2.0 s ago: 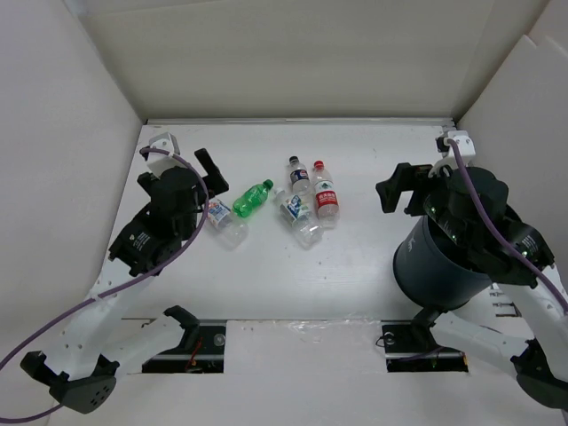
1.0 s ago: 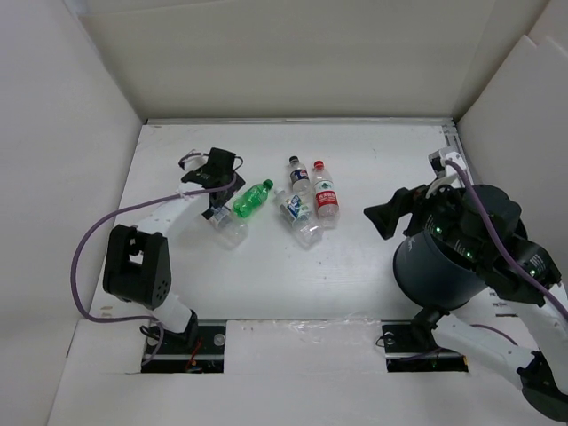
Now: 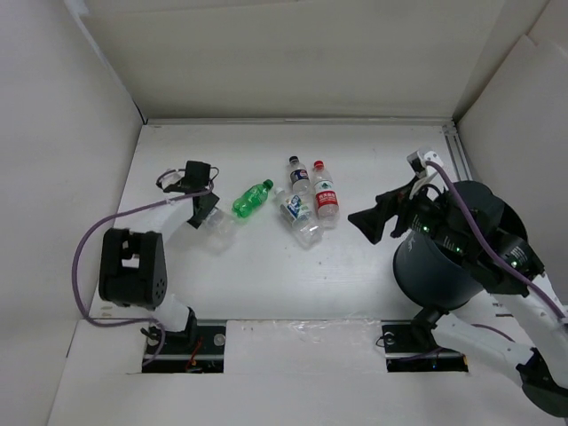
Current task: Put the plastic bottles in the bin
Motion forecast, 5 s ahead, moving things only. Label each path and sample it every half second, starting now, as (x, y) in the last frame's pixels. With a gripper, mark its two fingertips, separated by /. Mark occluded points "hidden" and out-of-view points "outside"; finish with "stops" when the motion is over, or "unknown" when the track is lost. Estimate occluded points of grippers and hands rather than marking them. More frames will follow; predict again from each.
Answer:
clear bottle with blue-orange label: (213, 222) (224, 160) (235, 153) (255, 148) (352, 155) (496, 187) (469, 236) (463, 262) (459, 259) stops
green bottle: (252, 199) (252, 199) (252, 199) (252, 199) (252, 199) (252, 199) (252, 199) (252, 199) (252, 199) (251, 200) (240, 198)
robot's left gripper: (201, 217)/(209, 206) (218, 146)/(229, 139) (237, 146)/(247, 143) (236, 141)/(254, 137) (197, 112)/(225, 100) (213, 130)/(240, 120) (217, 145)/(245, 139) (234, 178)/(260, 174) (240, 198)/(264, 193) (241, 196)/(262, 191) (237, 192)/(248, 189)
robot's right gripper: (348, 213)/(373, 196) (284, 198)/(304, 184) (223, 182)/(244, 171) (219, 184)/(235, 178) (346, 152)/(365, 154) (452, 197)/(472, 213) (462, 198)/(491, 224) (448, 196)/(478, 211) (416, 202)/(445, 206) (416, 206)/(447, 208) (406, 207)/(436, 205)

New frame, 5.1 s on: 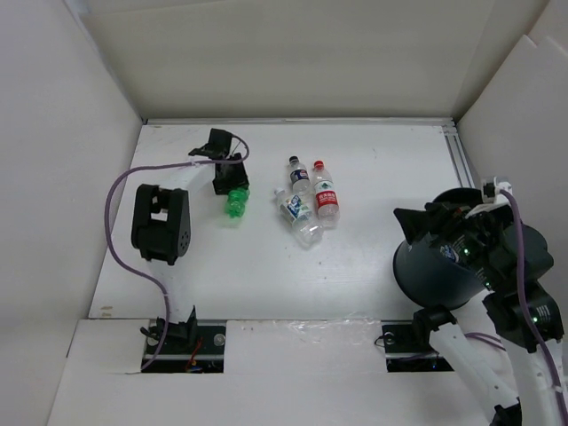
green bottle: (237, 197) (247, 145) (257, 141) (260, 142) (359, 156) (485, 174) (453, 231) (465, 248) stops
clear bottle with blue-green label: (299, 217) (299, 217) (299, 217) (299, 217) (299, 217) (299, 217) (299, 217) (299, 217) (298, 218) (292, 223) (286, 216)
robot's left gripper: (233, 191)/(245, 187) (246, 127)/(256, 127) (261, 129)/(267, 132) (263, 133)/(267, 135) (229, 88)/(246, 81) (235, 122)/(259, 111) (243, 162)/(269, 150) (263, 202)/(287, 185) (273, 213)/(296, 196) (272, 216)/(291, 201) (257, 216)/(269, 206)
robot's right gripper: (396, 206)/(424, 201) (316, 186)/(328, 175) (244, 173)/(258, 158) (234, 163)/(241, 155) (306, 147)/(323, 142) (448, 173)/(469, 188) (468, 194)/(496, 222) (474, 192)/(502, 218) (440, 194)/(471, 212) (433, 193)/(465, 209) (405, 195)/(436, 198)

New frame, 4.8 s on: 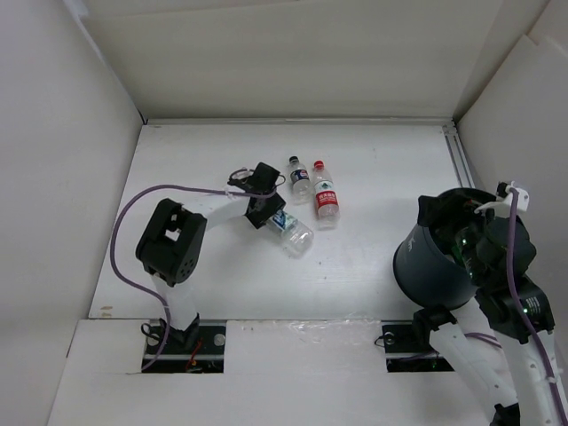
clear bottle with blue-green label: (287, 227) (286, 197) (285, 185) (321, 163) (457, 164) (477, 220) (455, 243) (453, 245) (453, 245) (453, 245) hidden
small black-capped bottle: (299, 179) (299, 179) hidden (299, 179) (299, 179) (299, 179) (299, 179) (299, 179) (294, 179) (290, 166) (291, 156)
robot's left gripper: (267, 220)/(278, 209) (267, 175)/(283, 168) (279, 161)/(294, 159) (270, 149)/(298, 142) (257, 145)/(288, 135) (275, 165)/(303, 157) (287, 161)/(314, 152) (285, 183)/(307, 174) (287, 176)/(296, 171) (280, 174)/(290, 170) (294, 138)/(304, 137)
robot's right gripper: (423, 194)/(454, 205) (348, 197)/(371, 186) (276, 203)/(293, 187) (290, 182)/(302, 175) (437, 163)/(457, 175) (474, 193)/(503, 222) (466, 193)/(497, 218) (446, 194)/(478, 210) (426, 196)/(458, 206) (370, 200)/(394, 194) (307, 179)/(328, 168)

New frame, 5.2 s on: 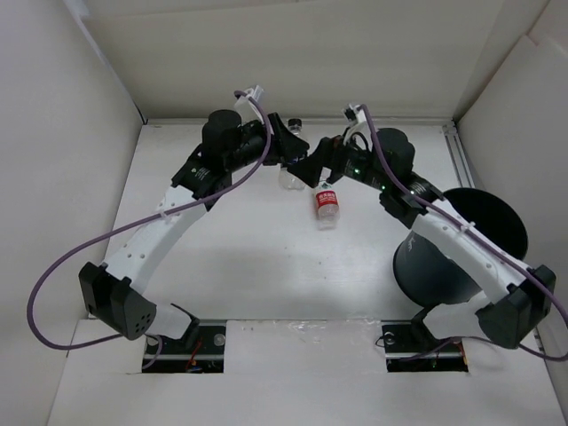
small black-capped bottle: (293, 154) (308, 145) (359, 141) (470, 183) (496, 227) (473, 249) (471, 251) hidden hidden (471, 251) hidden
red-capped bottle with red label: (325, 195) (325, 195) (325, 195) (325, 195) (325, 195) (325, 195) (316, 195) (313, 182) (321, 156) (334, 157) (400, 149)
robot's left gripper: (296, 145)/(306, 144) (285, 136)/(302, 134) (259, 132)/(287, 122) (286, 159)/(316, 152) (308, 164)/(338, 159) (308, 181)/(336, 176) (306, 187)/(324, 183) (302, 178)/(309, 176) (334, 144)/(340, 145) (329, 143)/(341, 149) (285, 136)/(315, 135)
robot's right gripper: (288, 167)/(307, 157) (266, 165)/(276, 161) (324, 154)/(340, 155) (453, 188)/(471, 204) (473, 203)/(499, 232) (469, 203)/(497, 225) (430, 206)/(462, 211) (389, 217)/(416, 202) (340, 196)/(355, 182) (295, 194)/(300, 188) (367, 157)/(380, 155)

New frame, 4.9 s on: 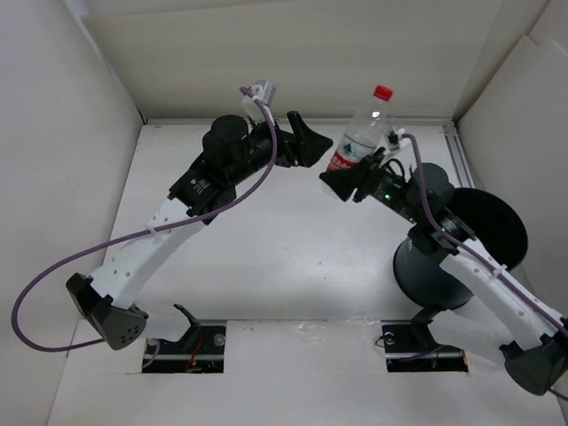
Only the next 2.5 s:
red-capped bottle with red label: (357, 144) (503, 161) (499, 206) (474, 234) stops
robot's left gripper: (303, 137)/(331, 140) (261, 156)/(292, 152) (257, 162)/(288, 157) (235, 171)/(268, 163) (168, 204)/(199, 192) (152, 232)/(179, 229)
robot's right gripper: (322, 171)/(332, 166) (449, 172)/(466, 182) (470, 195)/(503, 219) (471, 187)/(507, 209) (473, 214)/(513, 222) (480, 266)/(516, 263)

